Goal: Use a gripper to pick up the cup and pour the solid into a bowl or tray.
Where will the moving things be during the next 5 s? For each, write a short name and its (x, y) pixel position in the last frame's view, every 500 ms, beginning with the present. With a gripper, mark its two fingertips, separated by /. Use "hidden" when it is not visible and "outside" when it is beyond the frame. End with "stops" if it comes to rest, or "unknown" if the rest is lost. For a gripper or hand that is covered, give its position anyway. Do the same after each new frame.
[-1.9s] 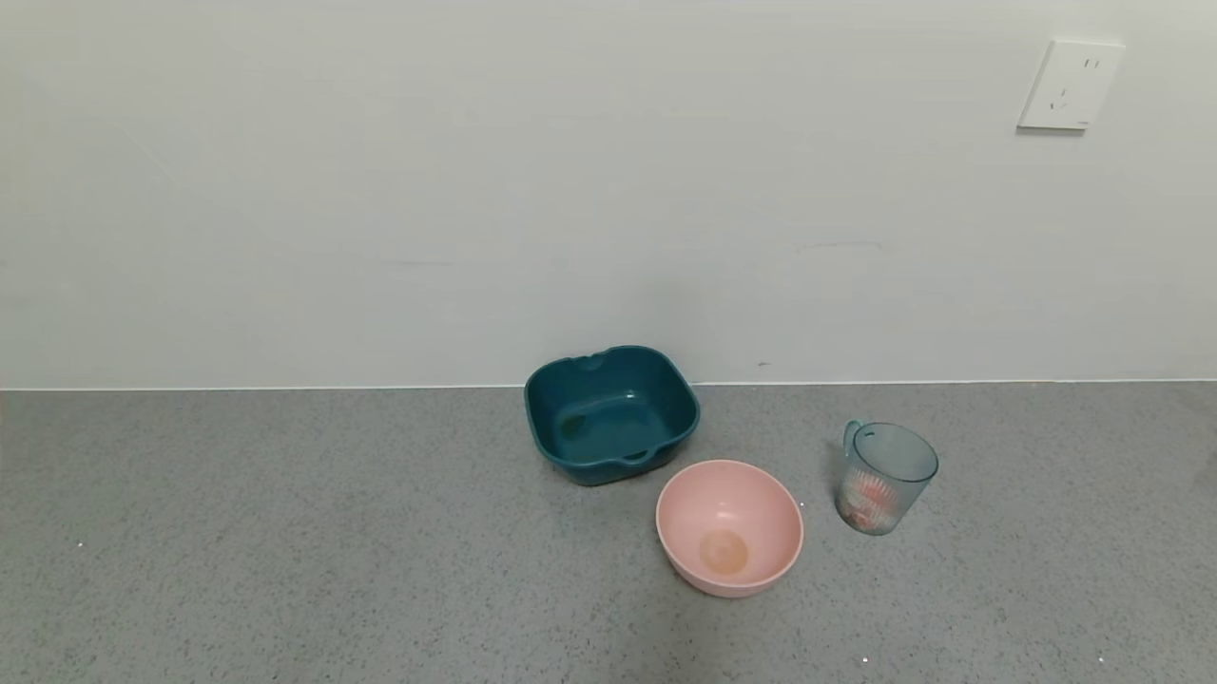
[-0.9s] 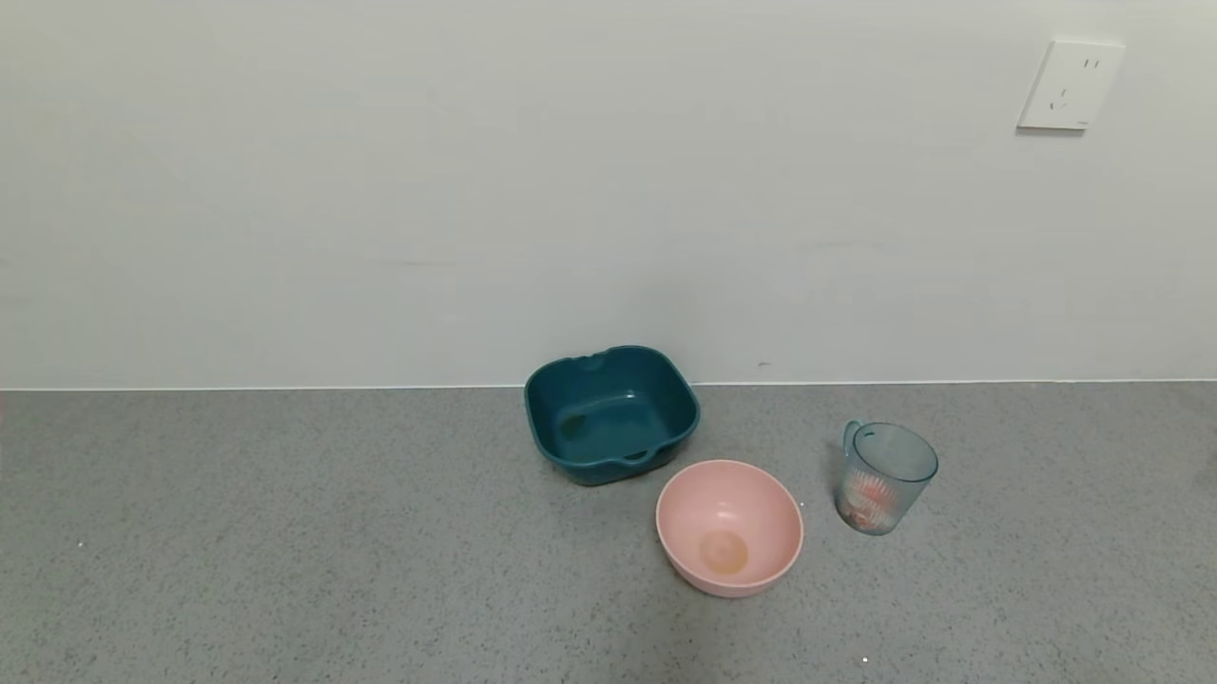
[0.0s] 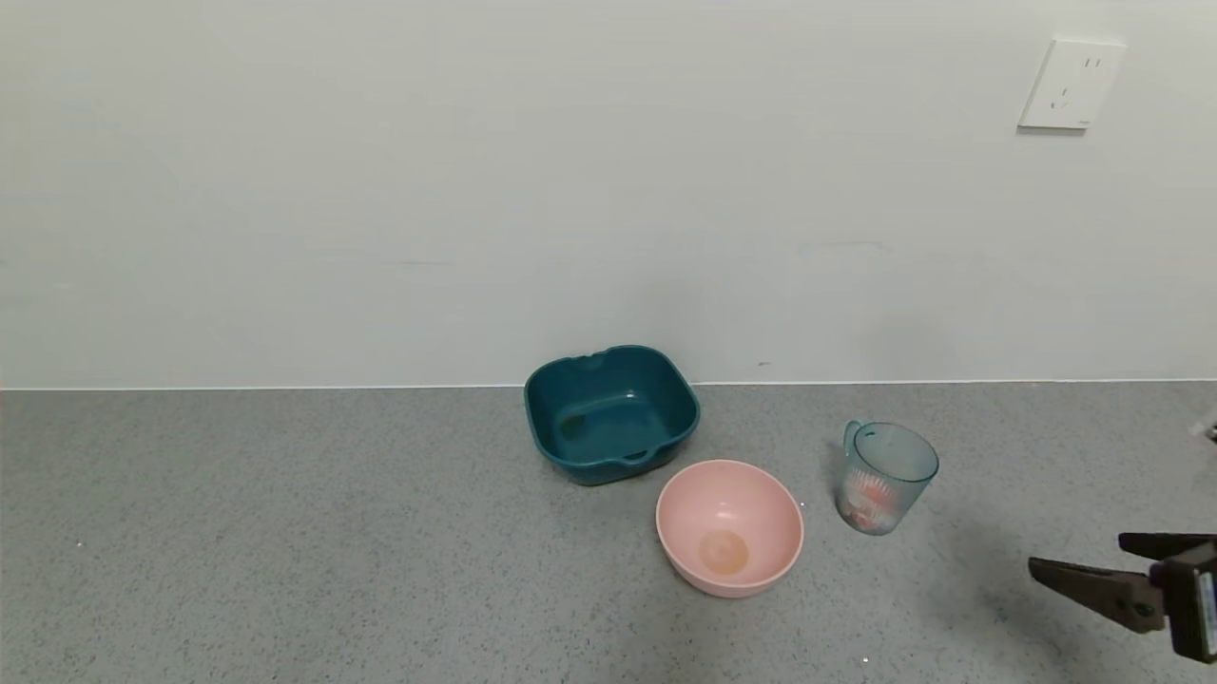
translucent blue cup: (884, 477) (884, 477) (884, 477) (886, 474) (886, 471) (884, 466) (883, 460) (886, 451) (890, 426) (892, 376) (869, 279)
orange and white beads: (869, 502) (869, 502) (869, 502) (869, 501) (869, 497) (869, 492) (870, 487) (874, 479) (877, 456) (882, 408) (861, 312)
robot's right gripper: (1037, 565)/(1124, 540) (934, 545)/(1008, 525) (886, 531)/(954, 514) (863, 501)/(927, 486) (852, 490)/(915, 475) (842, 481)/(903, 466) (844, 491)/(899, 477) (850, 482)/(896, 469) (851, 459)/(898, 444) (857, 416)/(905, 394) (834, 318)/(885, 293)

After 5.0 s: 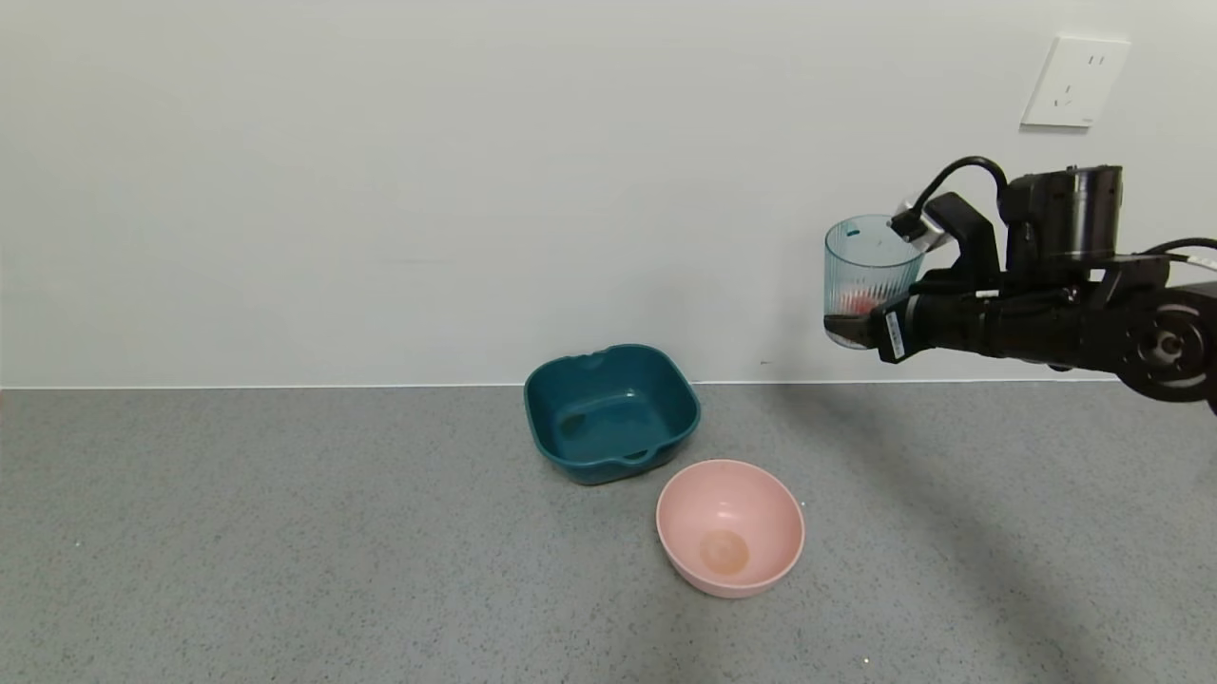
translucent blue cup: (869, 279) (810, 249) (746, 293) (722, 294) (690, 295) (670, 302) (663, 308) (658, 304) (655, 294) (675, 279) (701, 265)
orange and white beads: (861, 312) (813, 280) (763, 310) hidden hidden hidden (646, 356) (630, 414) (618, 439) stops
robot's right gripper: (834, 318)/(885, 293) (788, 285)/(836, 254) (751, 327)/(784, 280) (735, 324)/(755, 269) (719, 315)/(721, 257) (709, 307)/(696, 252) (708, 309)/(679, 262) (710, 291)/(670, 250) (699, 286)/(654, 249) (713, 268)/(674, 221) (748, 287)/(731, 222)

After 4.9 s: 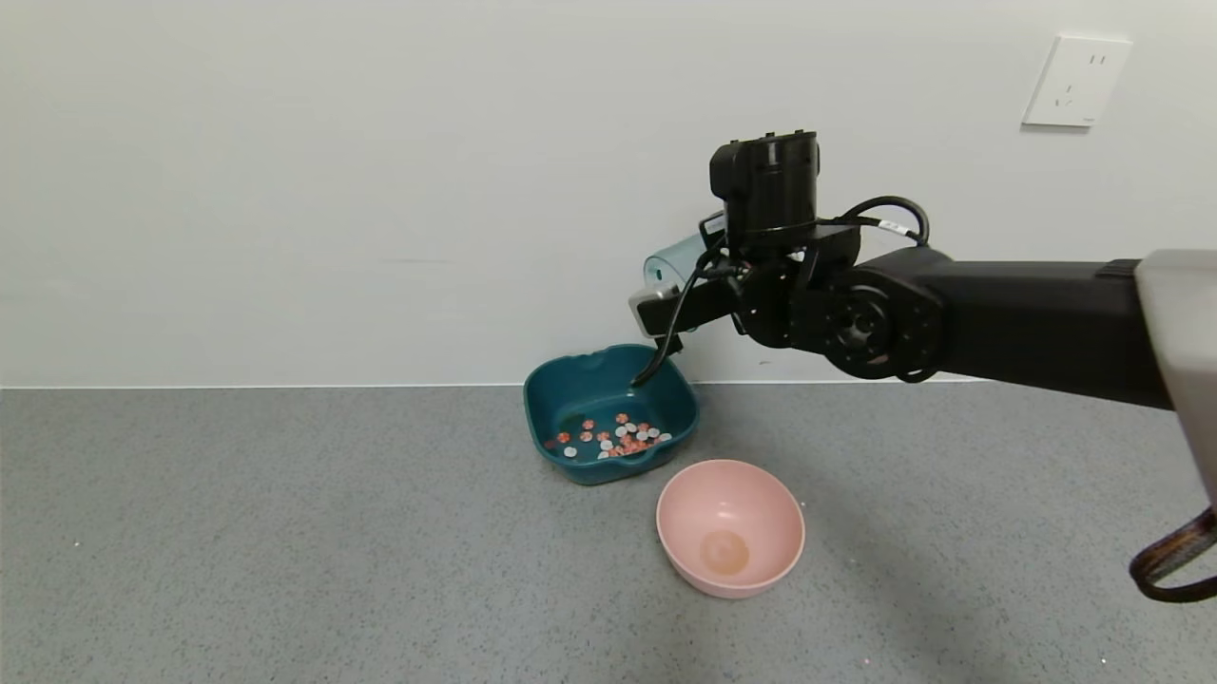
translucent blue cup: (692, 266) (757, 261) (846, 252) (893, 263) (927, 329) (931, 381) (913, 408) (895, 439) (884, 459) (869, 468) (864, 475)
robot's right gripper: (741, 284)/(721, 222) (795, 303)/(807, 228) (855, 298)/(894, 228) (876, 310)/(936, 257) (899, 377)/(970, 351) (894, 409)/(961, 390) (878, 449)/(941, 430) (863, 476)/(923, 457) (857, 498)/(915, 479) (841, 503)/(897, 484) (832, 514)/(886, 495)

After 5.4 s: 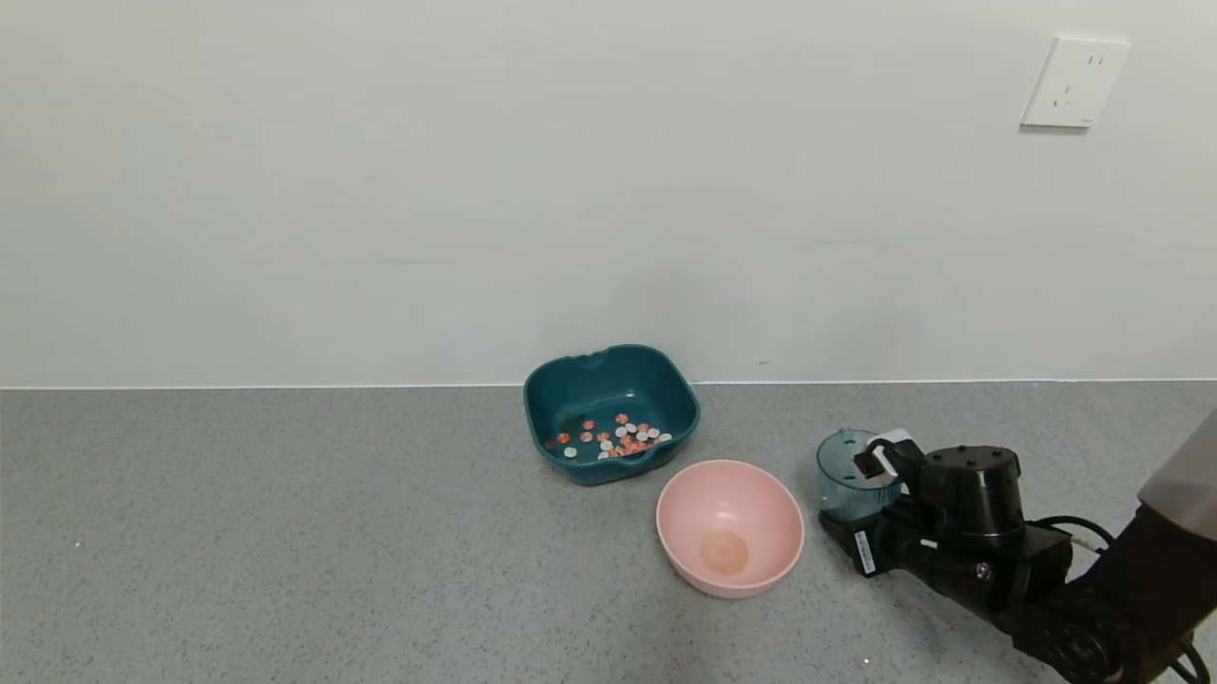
robot's right gripper: (832, 519)/(885, 500) (825, 516)/(890, 493) (831, 525)/(901, 497) (859, 521)/(936, 488) (937, 540)/(1029, 500) (1023, 579)/(1130, 534) (1142, 624)/outside outside outside outside outside

